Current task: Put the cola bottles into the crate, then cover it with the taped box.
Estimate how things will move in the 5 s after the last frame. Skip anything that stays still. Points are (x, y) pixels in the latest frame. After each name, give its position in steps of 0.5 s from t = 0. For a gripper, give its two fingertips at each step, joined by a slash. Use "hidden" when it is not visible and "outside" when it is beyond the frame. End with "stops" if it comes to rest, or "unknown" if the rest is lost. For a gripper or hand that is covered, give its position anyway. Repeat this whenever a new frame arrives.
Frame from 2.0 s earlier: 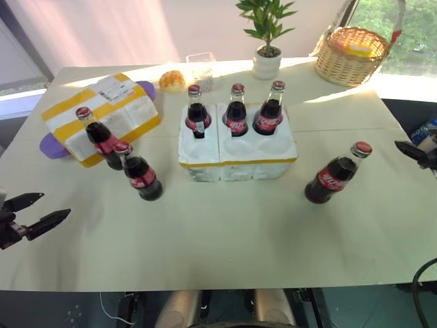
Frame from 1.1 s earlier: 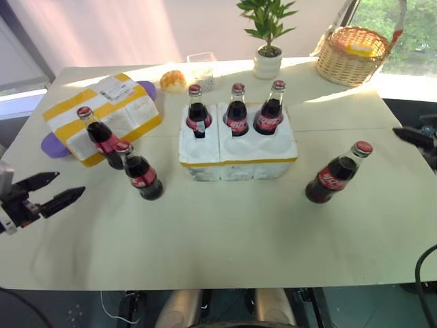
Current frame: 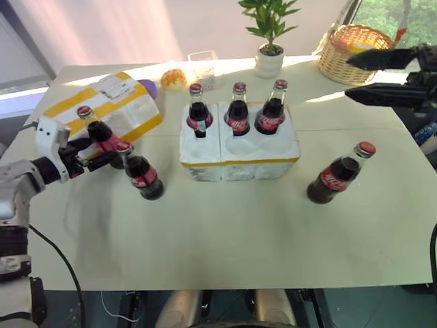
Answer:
glass cola bottle: (104, 139) (104, 139) (104, 139) (104, 99) (108, 49) (156, 59) (205, 74) (246, 94) (250, 98) (247, 126) (240, 135)
left gripper: (96, 139)/(119, 153) (105, 139)/(128, 152) (109, 139)/(127, 150) (117, 102)/(135, 115) (126, 61)/(145, 76) (171, 71)/(187, 90) (218, 87)/(229, 105) (254, 107)/(262, 124) (258, 107)/(266, 122) (259, 119)/(268, 139) (281, 47)/(292, 60)
right gripper: (345, 61)/(343, 93) (345, 66)/(342, 95) (341, 76)/(337, 105) (340, 82)/(334, 111) (342, 89)/(334, 119) (330, 95)/(322, 122) (320, 94)/(312, 121) (324, 92)/(315, 119) stops

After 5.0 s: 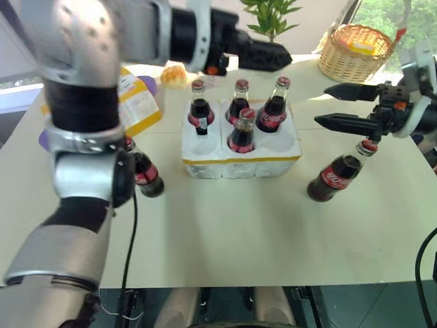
glass cola bottle: (141, 172) (141, 172) (141, 172) (141, 172) (141, 172) (141, 172) (152, 154) (170, 136) (187, 119) (195, 136) (199, 137)
left gripper: (281, 47)/(292, 60) (160, 25)/(174, 38) (102, 142)/(109, 173) (113, 152)/(125, 181) (132, 159)/(147, 183) (140, 163)/(156, 184) (156, 151)/(170, 169) (174, 137)/(186, 156) (193, 122)/(203, 142) (197, 127)/(206, 152) (168, 100)/(165, 135)
right gripper: (323, 92)/(313, 119) (315, 92)/(308, 118) (309, 94)/(302, 118) (311, 93)/(306, 119) (315, 93)/(313, 121) (316, 96)/(315, 125) (317, 98)/(313, 127) (317, 101)/(312, 130) (318, 105)/(311, 133) (325, 88)/(315, 116) outside

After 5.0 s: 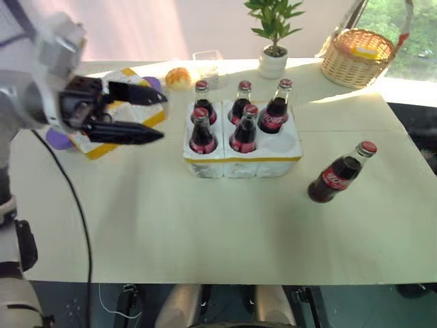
glass cola bottle: (337, 175) (337, 175) (339, 169) (342, 163) (333, 109) (292, 119) (277, 133) stops
left gripper: (168, 100)/(165, 135) (184, 123)/(180, 159) (186, 128)/(183, 164) (188, 132)/(186, 168) (188, 134)/(187, 170) (186, 134)/(187, 171) (161, 133)/(168, 166) (117, 131)/(130, 158) (82, 136)/(93, 155) (56, 137)/(64, 151) (59, 138)/(63, 144)
right gripper: outside (360, 175)/(335, 188) (350, 165)/(328, 176) (340, 155)/(320, 165) (320, 102)/(301, 111) (284, 119)/(266, 129) (295, 110)/(277, 126) (327, 91)/(310, 110) (339, 92)/(325, 112) (350, 94)/(339, 115) (365, 92)/(350, 113)

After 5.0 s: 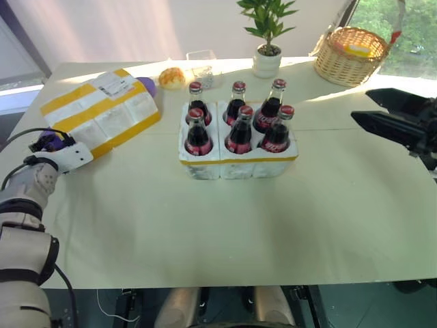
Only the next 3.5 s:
foam box with yellow tape: (101, 117) (100, 106) (125, 36) (206, 21) (232, 53) (242, 79) (242, 98) (242, 113)
left gripper: (59, 138)/(63, 144) (57, 121)/(60, 126) (60, 36)/(63, 42) (119, 21)/(122, 28) (147, 47)/(149, 54) (155, 79)/(160, 93) (146, 97)/(155, 124) (132, 118)/(152, 150)
right gripper: (365, 92)/(350, 113) (376, 122)/(357, 141) (379, 124)/(358, 142) (372, 120)/(352, 136) (370, 126)/(350, 140) (369, 130)/(350, 144) (369, 134)/(351, 149) (367, 141)/(350, 158)

